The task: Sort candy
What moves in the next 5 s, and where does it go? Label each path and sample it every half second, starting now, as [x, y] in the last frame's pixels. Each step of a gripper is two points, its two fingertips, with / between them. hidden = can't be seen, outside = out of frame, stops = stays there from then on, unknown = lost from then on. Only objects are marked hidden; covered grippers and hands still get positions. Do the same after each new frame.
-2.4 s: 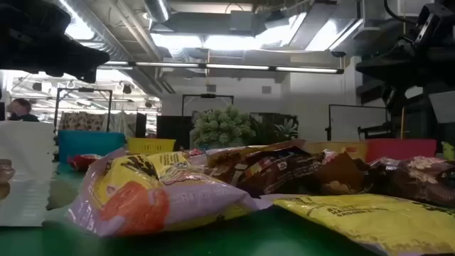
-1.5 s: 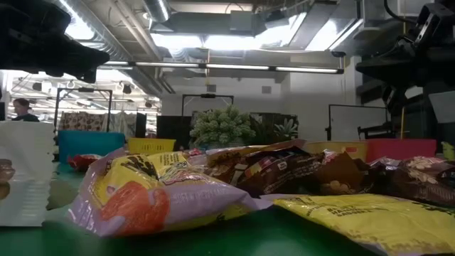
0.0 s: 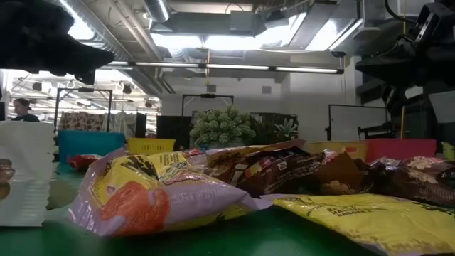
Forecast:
small red candy packet: [85, 162] [85, 162] [85, 162] [85, 162] [85, 162] [85, 162] [84, 162] [82, 162] [82, 163] [83, 163] [93, 150]
robot's left gripper: [113, 56]/[113, 56] [121, 66]/[118, 59] [125, 64]/[121, 53] [135, 56]/[128, 47] [151, 48]/[142, 43] [139, 114]/[129, 115] [123, 151]/[113, 154] [116, 169]/[106, 174] [112, 174]/[105, 177] [110, 175]/[110, 175] [123, 154]/[123, 154]

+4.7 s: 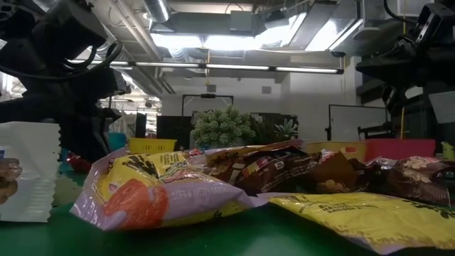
small red candy packet: [83, 163] [105, 140] [139, 118] [147, 119] [148, 127] hidden hidden hidden hidden hidden hidden
robot's left gripper: [112, 170]/[112, 170] [132, 142]/[132, 142] [167, 106]/[167, 106] [163, 114]/[163, 114] [161, 116]/[164, 116] [168, 117]/[175, 113] [176, 90]/[169, 76] [140, 129]/[133, 123] [128, 148]/[121, 147] [127, 166]/[121, 168] [130, 176]/[125, 178]

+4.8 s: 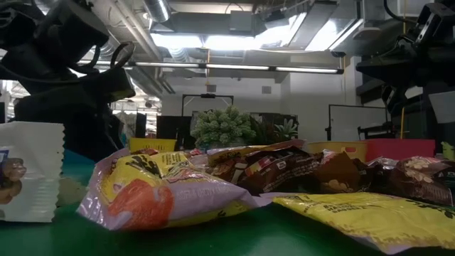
small red candy packet: [144, 158] [145, 156] [153, 145] [169, 103] [164, 108] [162, 111] hidden hidden hidden hidden hidden
robot's left gripper: [130, 174]/[124, 177] [129, 176]/[128, 176] [139, 158]/[139, 158] [165, 112]/[165, 112] [162, 114]/[162, 114] [156, 117]/[156, 117] [151, 118]/[158, 119] [171, 124]/[175, 119] [171, 120]/[171, 114] [146, 121]/[137, 110] [57, 156]/[36, 142]

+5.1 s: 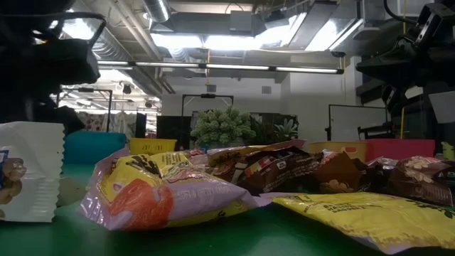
small yellow candy packet: hidden hidden [45, 174] [59, 158] [125, 110] [201, 68] [247, 58] [284, 51] [281, 56] [280, 61] [286, 69]
robot's left gripper: [46, 160]/[23, 146] [40, 175]/[15, 170] [36, 191]/[18, 191] [61, 165]/[60, 165] [158, 101]/[158, 101] [224, 51]/[224, 51] [287, 42]/[287, 42] [292, 41]/[292, 41] [291, 47]/[291, 47] [292, 47]/[292, 47] [289, 48]/[297, 44]
robot's right gripper: [358, 70]/[357, 71] [358, 70]/[357, 71] [358, 70]/[357, 71] [360, 66]/[360, 68] [365, 45]/[358, 65] [366, 30]/[357, 54] [350, 33]/[342, 57] [313, 32]/[309, 56] [291, 48]/[291, 61] [292, 60]/[292, 61] [294, 72]/[294, 73]

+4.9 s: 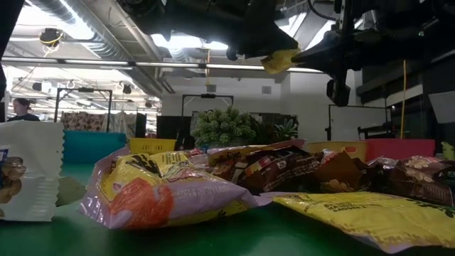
small yellow candy packet: [281, 61] [304, 101] [328, 120] hidden hidden hidden hidden hidden hidden hidden hidden
robot's left gripper: [290, 48]/[297, 44] [289, 49]/[297, 44] [289, 51]/[297, 47] [287, 55]/[295, 52] [262, 64]/[269, 62] [197, 119]/[201, 119] [179, 127]/[183, 128] [179, 147]/[183, 151] [176, 156]/[181, 160] [178, 157]/[183, 160] [175, 174]/[178, 179]
robot's right gripper: [292, 63]/[292, 63] [312, 101]/[312, 101] [330, 121]/[330, 121] [327, 118]/[334, 124] [324, 116]/[336, 126] stops

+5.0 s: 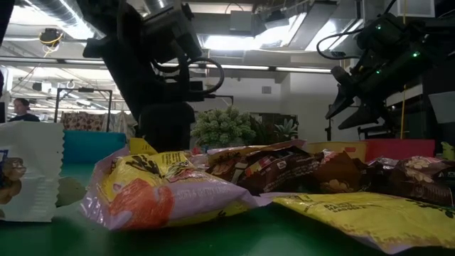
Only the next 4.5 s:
small red candy packet: [191, 156] [188, 157] [176, 123] [171, 124] [166, 133] [164, 142] hidden hidden hidden hidden
robot's left gripper: [175, 174]/[178, 179] [176, 172]/[176, 172] [180, 125]/[180, 125] [176, 124]/[176, 124] [167, 126]/[169, 126] [167, 127]/[174, 128] [179, 130]/[183, 128] [178, 145]/[181, 145] [176, 153]/[179, 153] [178, 160]/[181, 160]

